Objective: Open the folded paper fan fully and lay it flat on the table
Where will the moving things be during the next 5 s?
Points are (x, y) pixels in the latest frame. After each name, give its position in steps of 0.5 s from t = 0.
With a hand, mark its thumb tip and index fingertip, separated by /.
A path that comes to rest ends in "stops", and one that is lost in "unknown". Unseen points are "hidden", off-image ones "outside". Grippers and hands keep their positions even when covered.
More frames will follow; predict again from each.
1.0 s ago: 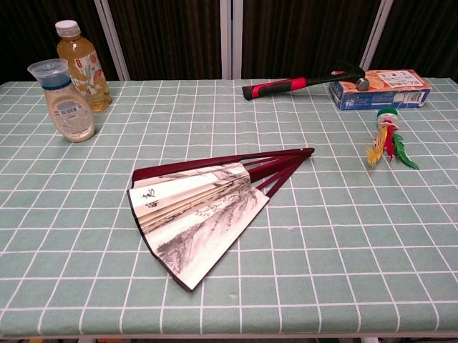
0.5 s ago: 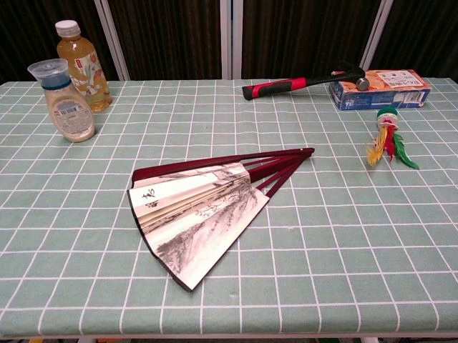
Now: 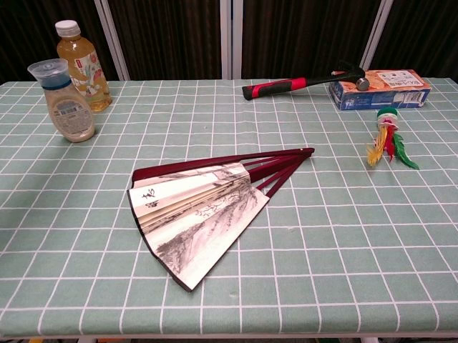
folding paper fan with red ribs: (205, 207) (205, 207) (205, 207) (205, 207) (204, 211) (204, 213) (205, 204) (173, 147) (159, 71) (174, 49) (182, 31)
left robot hand: outside (142, 111)/(171, 67) (182, 150)/(206, 118) (201, 171)/(221, 147) (205, 174)/(222, 156) (207, 177)/(219, 160) (210, 167)/(215, 151) (182, 106)/(186, 86) (168, 6)/(160, 0) outside outside
right robot hand: outside outside outside outside outside outside outside outside (421, 111)/(385, 79) (332, 69)/(314, 44) (276, 53)/(291, 31)

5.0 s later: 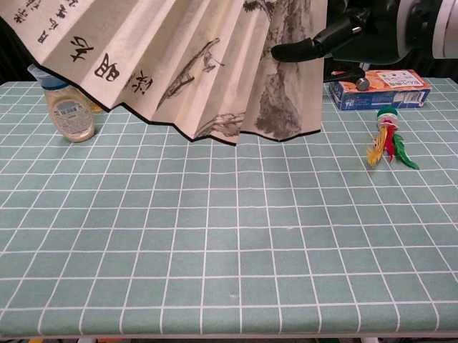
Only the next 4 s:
folding paper fan with red ribs: (182, 30) (200, 38) (225, 46) (227, 62) (235, 73) (249, 106) (262, 144) (260, 172) (262, 171)
colorful feather shuttlecock: (389, 139) (389, 139) (389, 139) (389, 139) (389, 139) (389, 139) (389, 138) (386, 132) (377, 129)
left robot hand: outside outside (117, 12)/(97, 3) (123, 55)/(126, 22) (125, 89)/(135, 64) (119, 131)/(145, 94) (109, 169)/(161, 106) (79, 144)/(112, 79) (16, 94)/(0, 46)
right robot hand: (273, 52)/(290, 30) (293, 32)/(310, 22) (340, 11)/(363, 4) (361, 24)/(374, 8) (360, 47)/(364, 22) (363, 88)/(350, 38) (381, 143)/(347, 63) (406, 175)/(369, 102) (425, 144)/(401, 67)

